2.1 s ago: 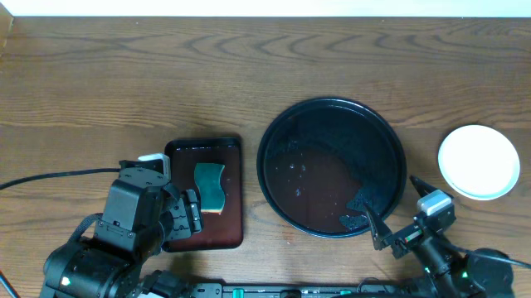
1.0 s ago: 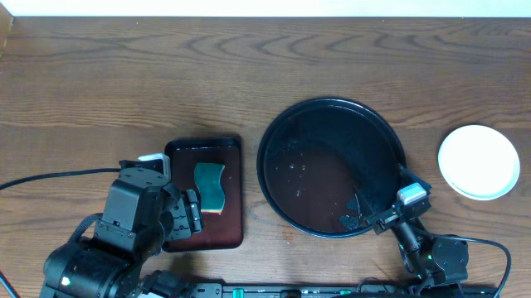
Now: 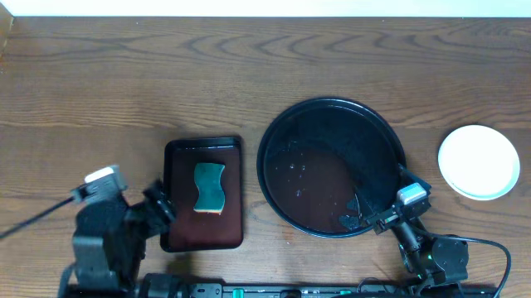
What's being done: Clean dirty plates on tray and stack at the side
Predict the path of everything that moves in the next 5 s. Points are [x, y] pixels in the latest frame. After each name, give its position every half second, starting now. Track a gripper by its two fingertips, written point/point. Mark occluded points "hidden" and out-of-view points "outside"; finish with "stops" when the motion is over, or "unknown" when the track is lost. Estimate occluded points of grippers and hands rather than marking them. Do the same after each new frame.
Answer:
robot's left gripper: [121, 197]/[157, 181] [122, 181]/[153, 168] [134, 166]/[163, 158] [143, 175]/[171, 165] stops

